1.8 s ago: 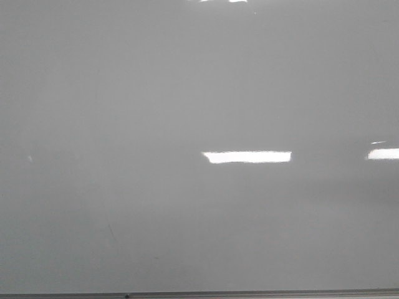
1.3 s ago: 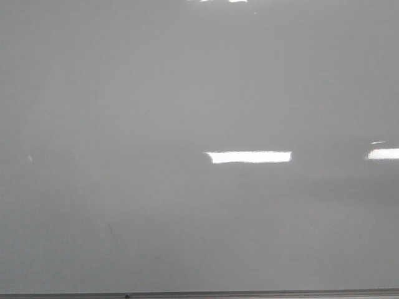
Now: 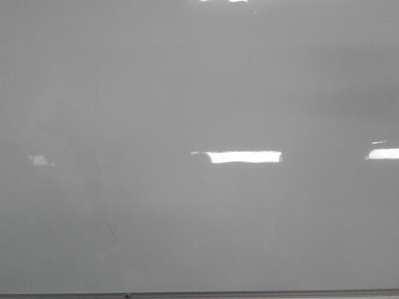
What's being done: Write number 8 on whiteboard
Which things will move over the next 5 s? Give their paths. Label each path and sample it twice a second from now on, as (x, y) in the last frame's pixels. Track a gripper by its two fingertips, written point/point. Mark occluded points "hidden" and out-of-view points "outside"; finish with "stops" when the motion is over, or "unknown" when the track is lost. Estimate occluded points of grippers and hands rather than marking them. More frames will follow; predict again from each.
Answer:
whiteboard marker with taped red magnet: hidden hidden hidden hidden hidden hidden hidden hidden hidden (117, 28) (201, 76)
left gripper: outside outside outside outside outside outside outside outside outside (91, 90)/(97, 77) (148, 152)/(158, 137)

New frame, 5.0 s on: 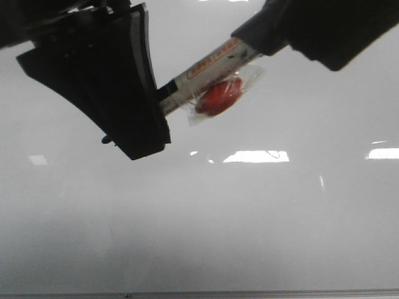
whiteboard marker with taped red magnet: (201, 76) (203, 75) (214, 82) hidden hidden (291, 22) (289, 80) (289, 91) (285, 58) (339, 48) (377, 77)
left gripper: (148, 152)/(158, 137) (150, 150)/(160, 135) (141, 146)/(151, 104) outside outside outside outside outside outside (87, 26)/(95, 9) (330, 120)/(352, 90)
right gripper: (327, 62)/(299, 47) (282, 63)/(254, 41) (287, 71)/(256, 48) outside outside (317, 24)/(308, 12) (307, 91)/(298, 73) (302, 110)/(295, 90) (303, 85)/(295, 61) (398, 75)/(392, 41) outside

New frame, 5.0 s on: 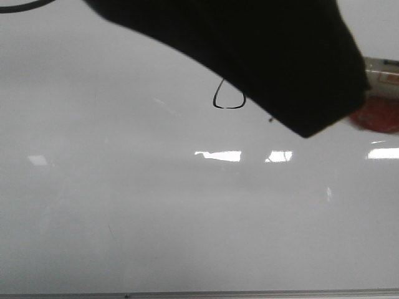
whiteboard marker with taped red magnet: (377, 77) (377, 71) (376, 66) hidden hidden hidden hidden hidden hidden hidden hidden
left gripper: (330, 120)/(352, 90) (326, 113)/(341, 87) (321, 107)/(331, 84) outside outside outside outside outside outside outside outside

